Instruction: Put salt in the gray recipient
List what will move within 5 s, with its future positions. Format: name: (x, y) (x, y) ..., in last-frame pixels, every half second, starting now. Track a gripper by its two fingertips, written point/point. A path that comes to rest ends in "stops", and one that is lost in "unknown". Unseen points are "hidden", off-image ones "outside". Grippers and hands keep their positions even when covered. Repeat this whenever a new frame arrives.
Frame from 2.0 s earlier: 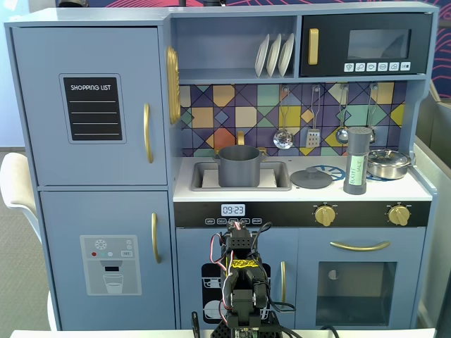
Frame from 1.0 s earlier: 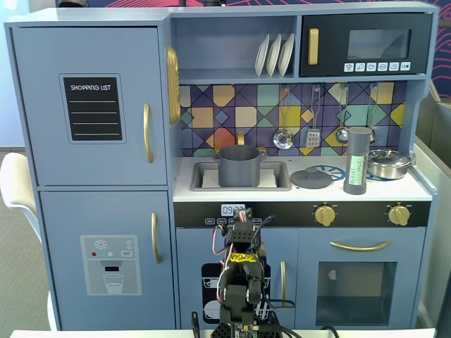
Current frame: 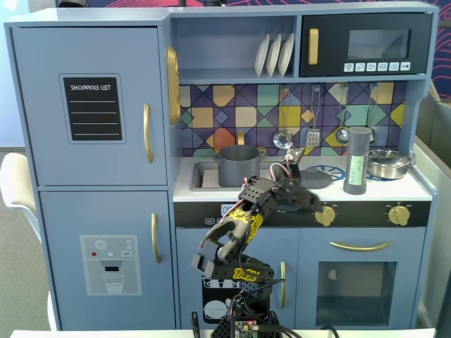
gray salt shaker with green label: (357, 161) (357, 161) (357, 161) (357, 161) (357, 161) (357, 160) (358, 159) (358, 158) (294, 127) (238, 109) (223, 110)
black robot gripper: (323, 211)/(319, 208) (342, 174)/(337, 172) (352, 158)/(331, 156) (362, 157)/(336, 154) (369, 159)/(343, 154) (375, 158)/(350, 153) (374, 155)/(350, 151) (373, 151)/(350, 150) (306, 129)/(287, 118) (243, 117)/(235, 92) (226, 118)/(230, 93)

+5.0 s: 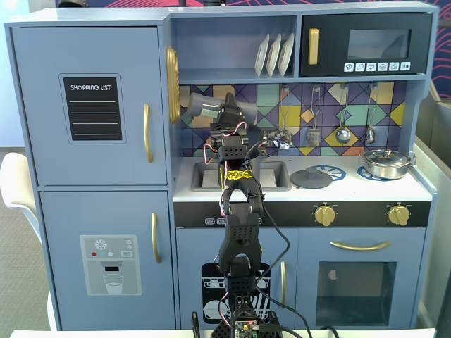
gray salt shaker with green label: (223, 110) (223, 106) (223, 117) (224, 120) (223, 117) (230, 125) (212, 113) (220, 120) (238, 118) (300, 112) (338, 125)
black robot gripper: (226, 118)/(230, 93) (221, 116)/(232, 92) (224, 129)/(235, 107) (225, 132)/(238, 111) (223, 129)/(236, 108) (229, 136)/(242, 115) (211, 125)/(223, 103) (220, 132)/(232, 110) (239, 128)/(245, 105) (313, 120)/(296, 104) (354, 121)/(329, 116)

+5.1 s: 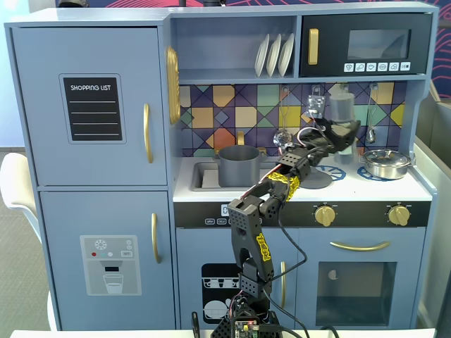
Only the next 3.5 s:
gray salt shaker with green label: (343, 128) (360, 152) (362, 161) stops
black robot gripper: (360, 122)/(334, 119) (376, 145)/(351, 142) (379, 155)/(354, 152) (378, 157)/(351, 153) (356, 171)/(333, 165) (286, 203)/(274, 201) (267, 232)/(259, 230) (248, 260)/(243, 260)

